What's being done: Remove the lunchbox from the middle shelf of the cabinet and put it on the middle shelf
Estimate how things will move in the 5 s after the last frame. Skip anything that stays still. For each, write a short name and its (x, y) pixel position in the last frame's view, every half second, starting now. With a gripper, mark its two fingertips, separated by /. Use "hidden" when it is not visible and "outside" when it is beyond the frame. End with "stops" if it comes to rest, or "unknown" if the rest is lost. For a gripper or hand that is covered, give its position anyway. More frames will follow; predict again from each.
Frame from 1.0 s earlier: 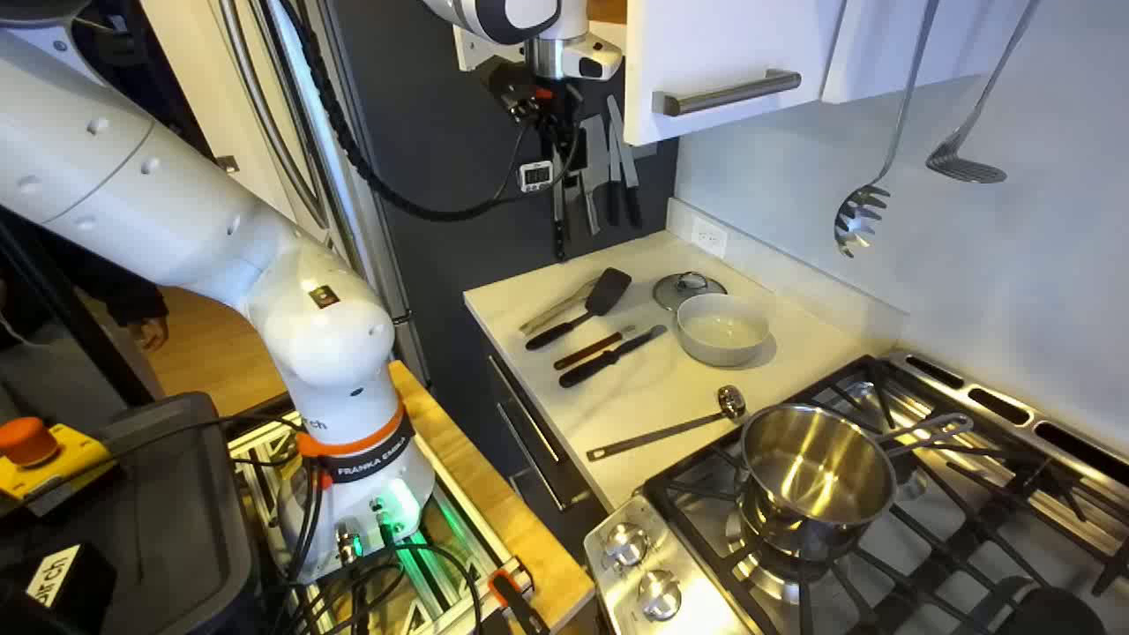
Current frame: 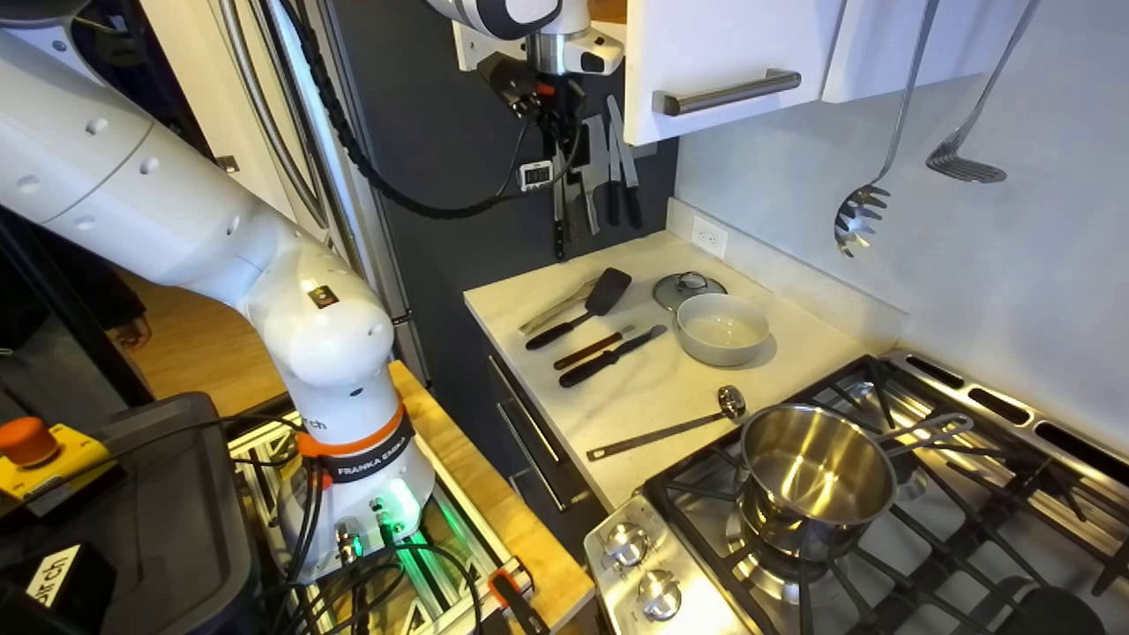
gripper: (575, 182)/(552, 157) (599, 133)/(576, 112) (600, 87)/(582, 66) (636, 56)/(619, 29) outside outside outside (742, 3)/outside (745, 1)/outside outside outside

